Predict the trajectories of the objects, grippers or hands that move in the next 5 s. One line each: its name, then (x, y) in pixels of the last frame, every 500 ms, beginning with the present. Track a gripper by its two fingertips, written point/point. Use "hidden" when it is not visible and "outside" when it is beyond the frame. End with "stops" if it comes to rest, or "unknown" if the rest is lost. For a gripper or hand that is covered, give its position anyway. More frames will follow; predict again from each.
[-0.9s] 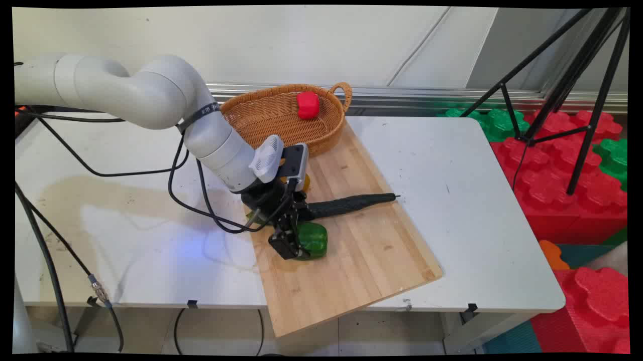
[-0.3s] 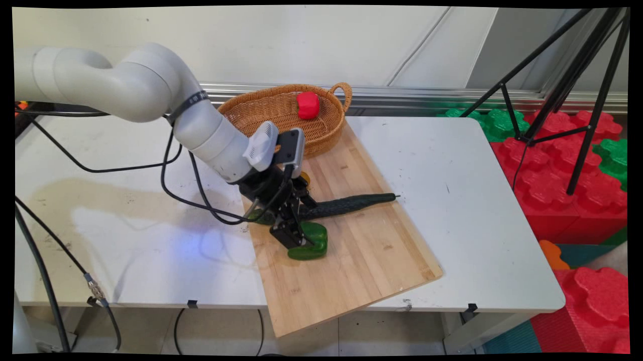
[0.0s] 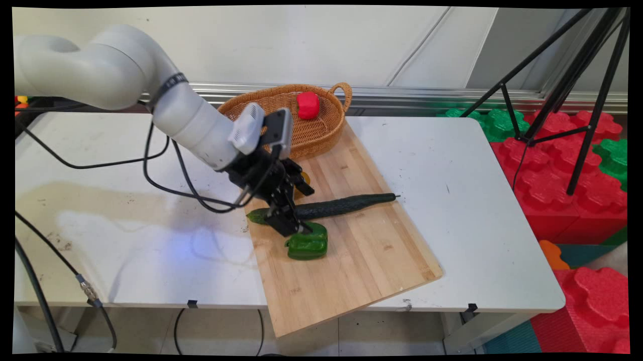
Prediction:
yellow-brown potato: (291, 186) (291, 186) (291, 186) (291, 186) (291, 186) (291, 185) (292, 185) (293, 181) (287, 165) (272, 140) (251, 113)
black robot gripper: (306, 232)/(311, 192) (304, 202)/(303, 163) (297, 193)/(294, 158) (291, 185)/(285, 154) (295, 190)/(289, 160) (297, 195)/(291, 168) (299, 192)/(294, 173) (300, 188)/(295, 171) (294, 173)/(289, 155) (278, 147)/(273, 129) (257, 120)/(252, 102)

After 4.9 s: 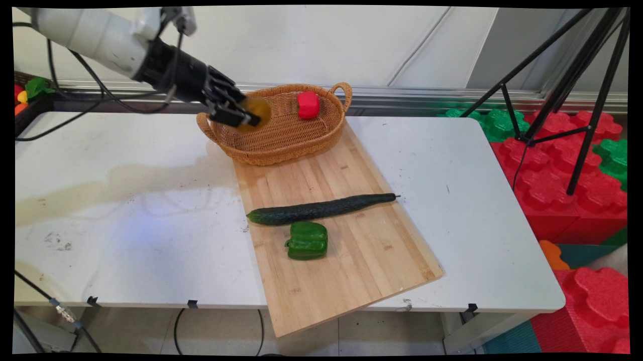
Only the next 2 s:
yellow-brown potato: (252, 114) (246, 104) (240, 94) (250, 100) (255, 111)
black robot gripper: (257, 121)/(252, 103) (252, 110)/(248, 94) (248, 99)/(244, 85) (258, 105)/(254, 92) (264, 116)/(259, 103)

